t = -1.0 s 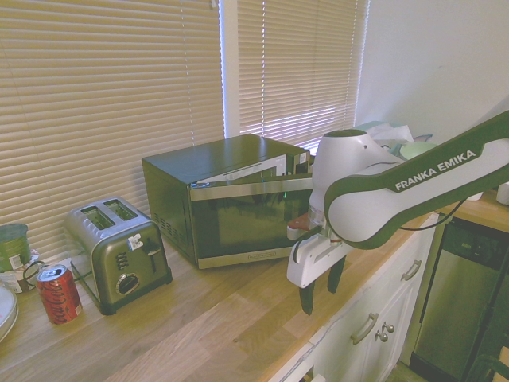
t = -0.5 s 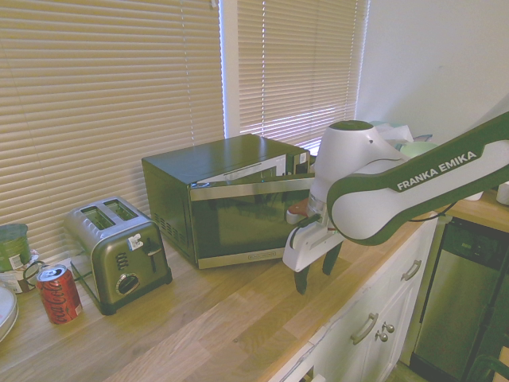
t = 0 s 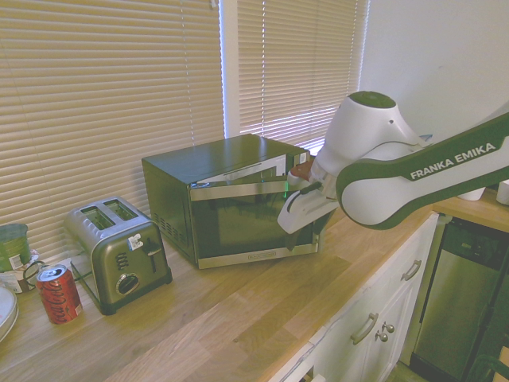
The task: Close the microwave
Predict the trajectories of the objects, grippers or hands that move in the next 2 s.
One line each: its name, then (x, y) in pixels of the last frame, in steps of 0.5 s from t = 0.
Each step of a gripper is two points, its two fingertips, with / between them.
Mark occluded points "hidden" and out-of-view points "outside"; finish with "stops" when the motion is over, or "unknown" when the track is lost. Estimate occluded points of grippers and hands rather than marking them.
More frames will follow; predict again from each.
microwave door: (258, 221) (258, 221) (252, 214) (246, 209) (245, 208)
robot gripper: (290, 251)/(317, 235) (278, 212)/(306, 198) (266, 195)/(293, 183) (255, 184)/(281, 174) (259, 209)/(285, 197)

